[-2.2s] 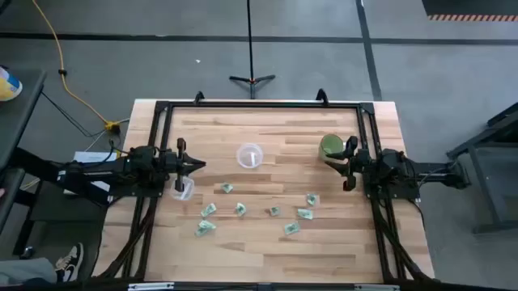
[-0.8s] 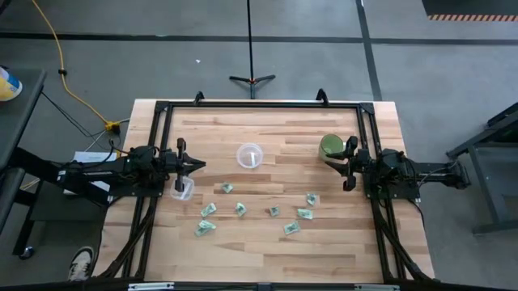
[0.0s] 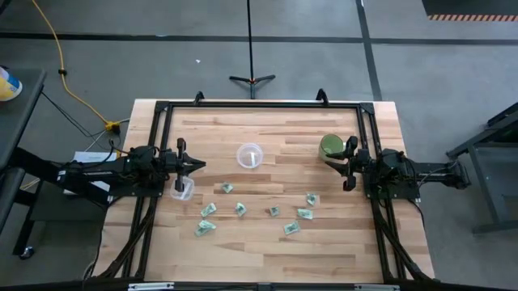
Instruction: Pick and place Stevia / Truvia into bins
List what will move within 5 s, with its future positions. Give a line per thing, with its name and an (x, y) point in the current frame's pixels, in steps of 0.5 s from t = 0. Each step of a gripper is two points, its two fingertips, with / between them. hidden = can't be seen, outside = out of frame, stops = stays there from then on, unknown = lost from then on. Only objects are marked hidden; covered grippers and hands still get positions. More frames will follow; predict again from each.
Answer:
robot's right gripper: (326, 162)/(326, 156) (326, 162)/(326, 156) (326, 162)/(326, 156) (326, 162)/(326, 156) (326, 162)/(326, 156) (327, 160)/(327, 155) (327, 159)/(327, 149) (313, 167)/(313, 155) (304, 175)/(305, 163) (304, 191)/(307, 181) (307, 200)/(310, 189)

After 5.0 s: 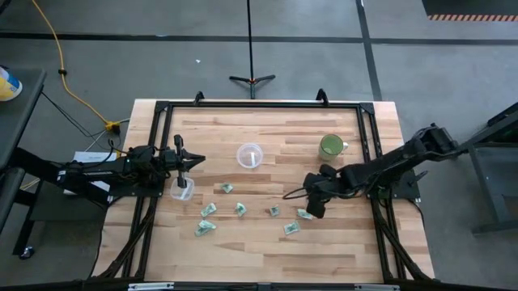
robot's right gripper: (307, 200)/(310, 189) (308, 202)/(312, 191) (309, 201)/(312, 194) (298, 193)/(299, 192) (261, 156)/(261, 155) (247, 154)/(247, 154) (244, 155)/(246, 147) (234, 186)/(232, 174) (227, 191)/(225, 179) (222, 188)/(221, 177) (223, 184)/(222, 181)

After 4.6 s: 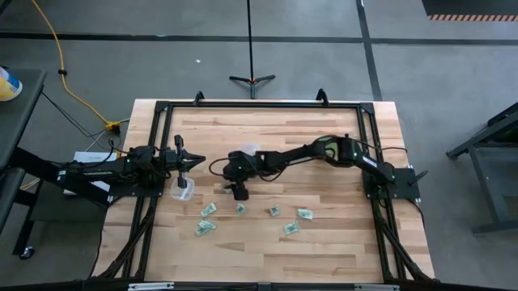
green sweetener packet: (227, 188) (227, 186) (227, 181) hidden hidden hidden (257, 154) (257, 154) (257, 154) (257, 154) hidden
robot's right gripper: (223, 188)/(222, 178) (223, 183)/(222, 182) (222, 178)/(222, 178) (250, 149)/(250, 149) (252, 153)/(253, 147) (267, 203)/(265, 195) (273, 210)/(272, 202) (271, 213)/(270, 206) (271, 212)/(271, 207) (272, 210)/(271, 208) (265, 202)/(265, 202)

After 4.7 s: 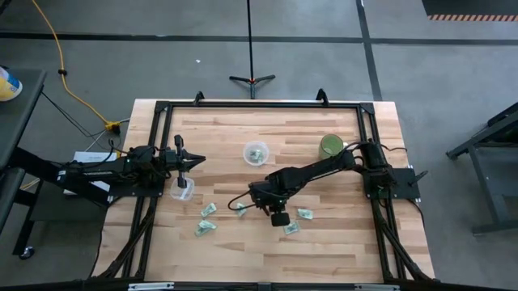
robot's right gripper: (272, 210)/(272, 209) (257, 189)/(257, 189) (253, 154)/(253, 154) (257, 165)/(256, 159) (276, 213)/(275, 206) (286, 231)/(283, 219) (294, 235)/(292, 223) (286, 231)/(285, 225) (280, 216)/(280, 216) (252, 159)/(252, 159) (254, 151)/(254, 146)

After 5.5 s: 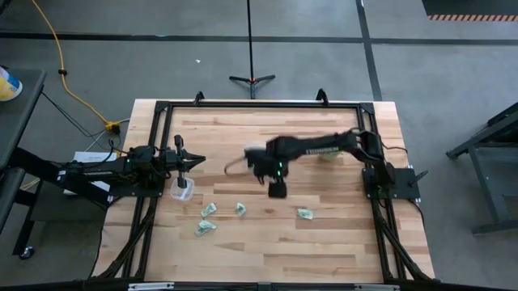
green sweetener packet: (305, 213) (305, 213) (305, 213) (305, 213) hidden hidden hidden hidden hidden hidden (254, 150)
robot's right gripper: (276, 187)/(277, 176) (290, 216)/(290, 204) (302, 218)/(303, 207) (307, 219)/(307, 209) (298, 212)/(298, 211) (260, 195)/(260, 195) (255, 160)/(255, 159) (256, 148)/(256, 145) (262, 158)/(262, 148) (262, 171)/(261, 167) (309, 165)/(309, 164)

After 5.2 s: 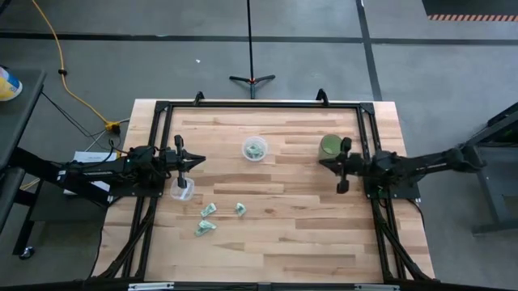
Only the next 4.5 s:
robot's left gripper: (205, 157)/(205, 159) (205, 157)/(205, 159) (202, 153)/(202, 160) (220, 161)/(217, 174) (242, 176)/(241, 187) (247, 190)/(246, 200) (246, 200)/(244, 210) (242, 205)/(240, 214) (242, 206)/(240, 214) (230, 206)/(229, 208)
robot's right gripper: (318, 161)/(318, 161) (327, 154)/(327, 154) stops

